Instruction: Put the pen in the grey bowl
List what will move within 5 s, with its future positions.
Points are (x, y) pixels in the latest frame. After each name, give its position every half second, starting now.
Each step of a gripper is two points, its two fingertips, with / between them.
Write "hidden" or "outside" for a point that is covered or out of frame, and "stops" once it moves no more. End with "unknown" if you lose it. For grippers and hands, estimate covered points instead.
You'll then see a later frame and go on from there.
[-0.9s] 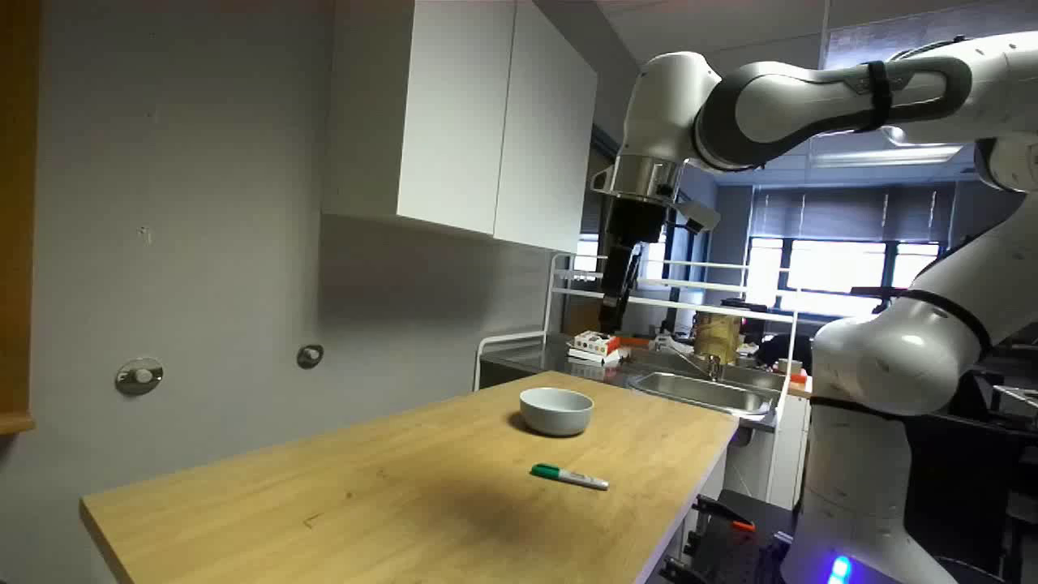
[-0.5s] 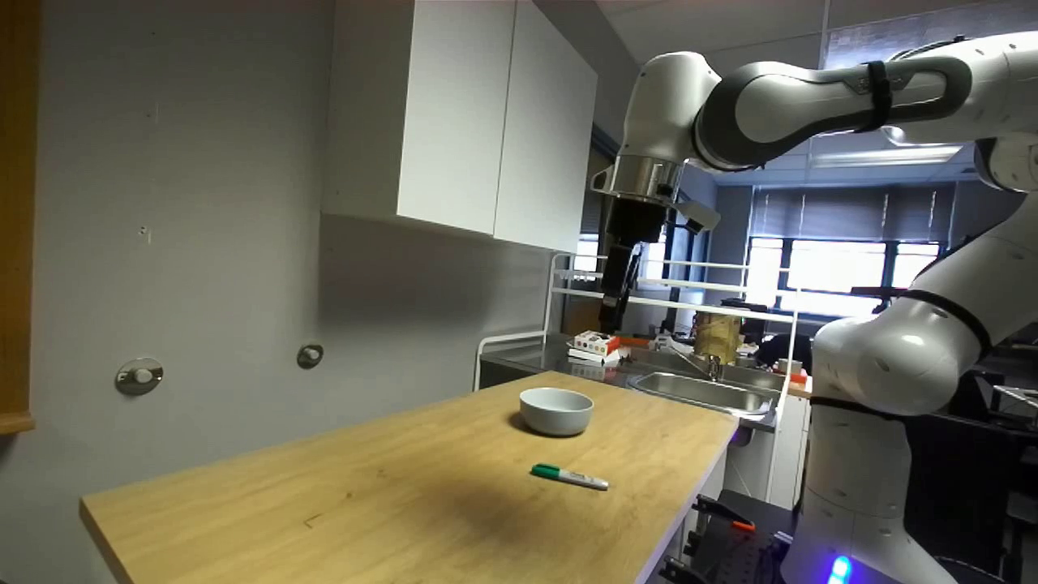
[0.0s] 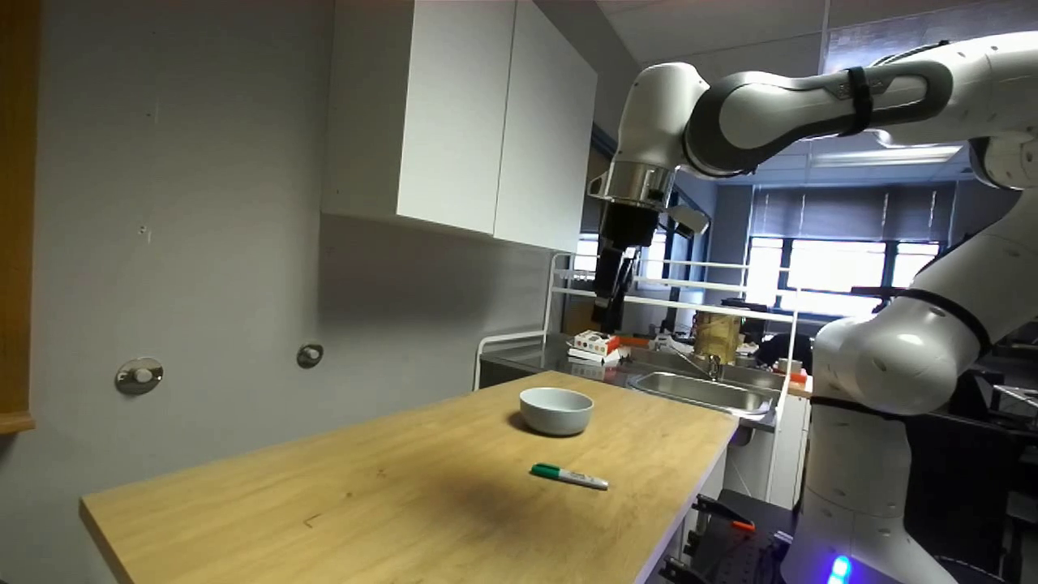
white marker with green cap: (569, 477) (569, 477) (569, 477) (569, 477) (569, 477) (569, 477) (569, 477) (567, 474) (540, 405) (513, 336) (522, 299)
gripper: (611, 312)/(598, 320) (588, 336)/(569, 339) (585, 375)/(567, 377) (597, 409)/(577, 415) (609, 443)/(590, 454) (598, 459)/(580, 473) (584, 473)/(569, 486) (574, 472)/(569, 477) (553, 435)/(549, 438) (517, 336)/(513, 338) (527, 298)/(522, 299)

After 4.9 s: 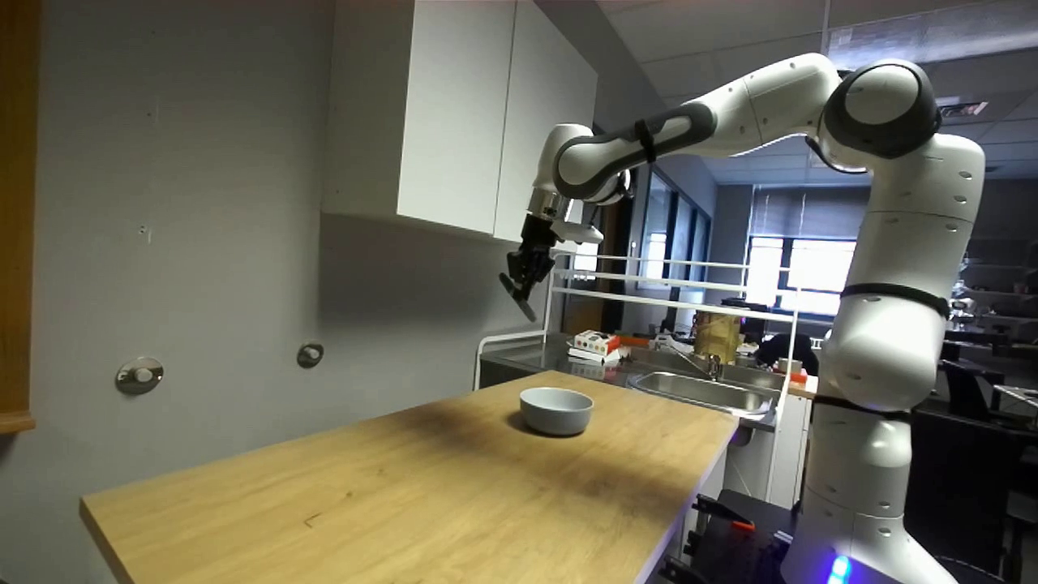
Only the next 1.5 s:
white marker with green cap: (517, 297) (550, 311) (551, 334) (544, 360)
gripper: (522, 298)/(517, 298) (554, 312)/(549, 312) (553, 335)/(548, 335) (547, 360)/(542, 360)

